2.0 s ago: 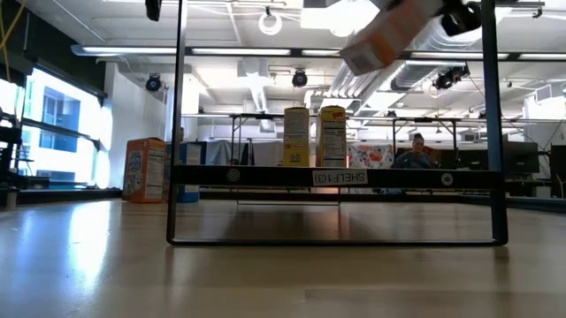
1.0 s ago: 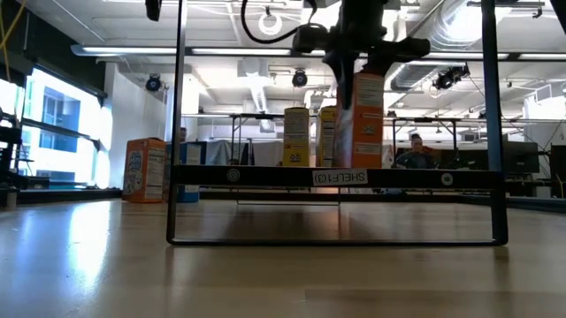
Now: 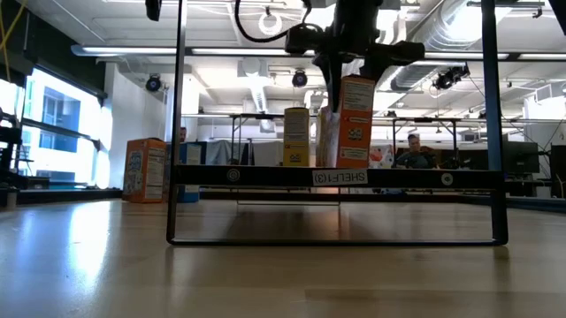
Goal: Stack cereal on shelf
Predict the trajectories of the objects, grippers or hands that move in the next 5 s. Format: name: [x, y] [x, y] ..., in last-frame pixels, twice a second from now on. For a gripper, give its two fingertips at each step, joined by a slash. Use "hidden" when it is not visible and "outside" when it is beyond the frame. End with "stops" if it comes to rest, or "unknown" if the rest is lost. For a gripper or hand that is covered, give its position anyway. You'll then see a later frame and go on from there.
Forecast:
robot's left gripper: outside outside outside outside outside outside [198, 24]/[203, 14] [162, 106]/[170, 106] [140, 118]/[164, 118] [131, 140]/[158, 134] [139, 141]/[165, 134]
robot's right gripper: [338, 113]/[357, 114] [328, 113]/[368, 116] [320, 77]/[359, 85] [338, 33]/[367, 43] [373, 24]/[393, 53] outside/[383, 24] [376, 5]/[377, 9] [376, 12]/[376, 12] [379, 20]/[379, 20] stops

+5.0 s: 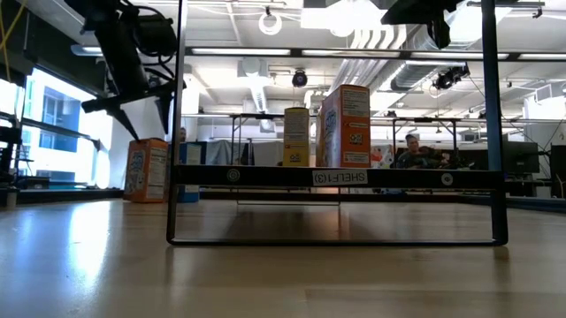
orange cereal box: [146, 170] [146, 170] [146, 170] [149, 163] [171, 146] [213, 126] [256, 106] [263, 114] [267, 120] [274, 121] [273, 121]
robot's left gripper: [139, 141]/[165, 134] [139, 149]/[163, 142] [137, 159]/[161, 153] [140, 157]/[153, 154] [112, 123]/[128, 118] [178, 54]/[191, 41] [243, 86]/[257, 74] [248, 107]/[266, 94] [244, 111]/[269, 94] [262, 99]/[287, 76] [238, 35]/[245, 23]
robot's right gripper: [380, 23]/[380, 23] [370, 38]/[370, 38] [368, 39]/[368, 39] stops

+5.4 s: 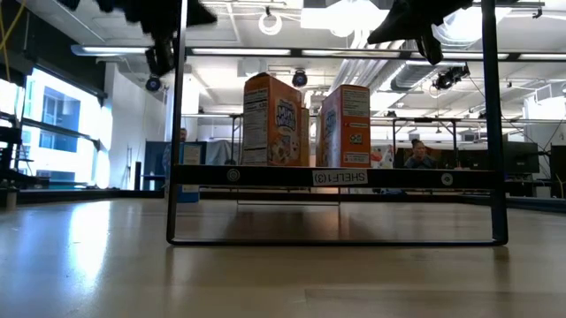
orange cereal box: [272, 121] [272, 121] [279, 122] [288, 124] stops
robot's left gripper: [217, 22]/[217, 22] [254, 117]/[254, 117] [272, 137]/[272, 136] [294, 134]/[294, 134] [238, 5]/[238, 5] outside outside outside outside outside outside
robot's right gripper: [368, 42]/[368, 42] [368, 43]/[368, 43] [369, 46]/[369, 46] [369, 46]/[369, 46] [368, 44]/[368, 44] [361, 28]/[363, 35] outside/[424, 28] [534, 10]/outside outside outside outside

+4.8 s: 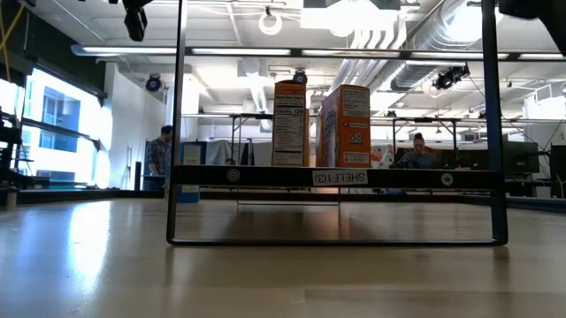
blue cereal box: hidden hidden hidden hidden hidden hidden [395, 95] [390, 104] [388, 107] stops
robot's right gripper: outside outside outside outside outside [387, 44]/[397, 55] [371, 81]/[389, 84] [373, 86]/[397, 89] [357, 85]/[400, 91] [361, 75]/[401, 82] [387, 24]/[420, 38]

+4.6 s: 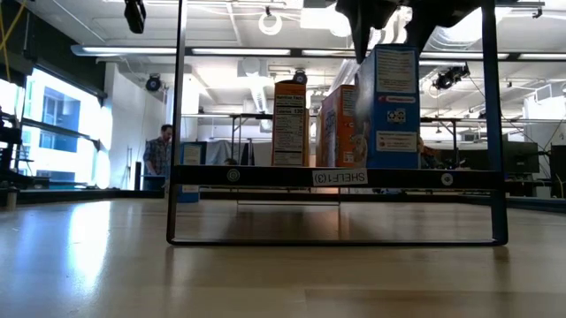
blue cereal box: [184, 172] [184, 172] [184, 172] [184, 172] [184, 172] [184, 172] [184, 172] [183, 170] [181, 166] [178, 161] [185, 136]
robot's left gripper: outside outside outside outside [195, 48]/[203, 32] [170, 112]/[194, 99] [153, 117]/[179, 106] [168, 147]/[193, 136] [170, 169]/[195, 159] [178, 156]/[188, 152] [143, 110]/[153, 105]
robot's right gripper: [365, 66]/[405, 74] [407, 25]/[437, 37] [480, 62]/[502, 85] [404, 32]/[411, 49] [403, 26]/[409, 47] [402, 26]/[409, 48] [402, 27]/[409, 49] [399, 32]/[408, 53] [401, 36]/[410, 56] [403, 41]/[412, 60] [403, 41]/[412, 60]

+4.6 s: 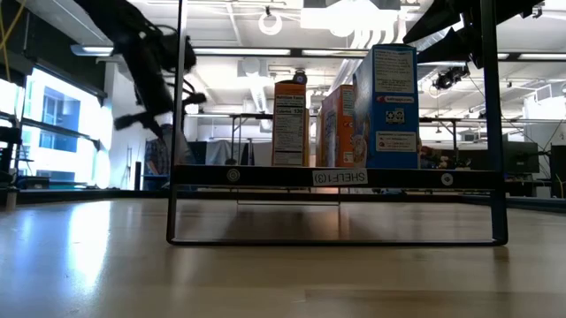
blue cereal box: [178, 160] [187, 130] [195, 100] [205, 67] [218, 22] [237, 40] [239, 71] [225, 78] [232, 76] [249, 88] [262, 95]
robot's left gripper: [173, 150]/[182, 147] [142, 92]/[152, 86] [158, 40]/[171, 27] [197, 75]/[209, 61] [212, 1]/outside [252, 10]/[237, 8] [249, 63]/[229, 68] [223, 57]/[202, 61] [229, 54]/[207, 57] [254, 78]/[212, 86] [267, 78]/[229, 90]
robot's right gripper: [403, 41]/[412, 60] [403, 41]/[412, 60] [399, 48]/[409, 66] [394, 41]/[404, 61] [394, 23]/[402, 45] stops

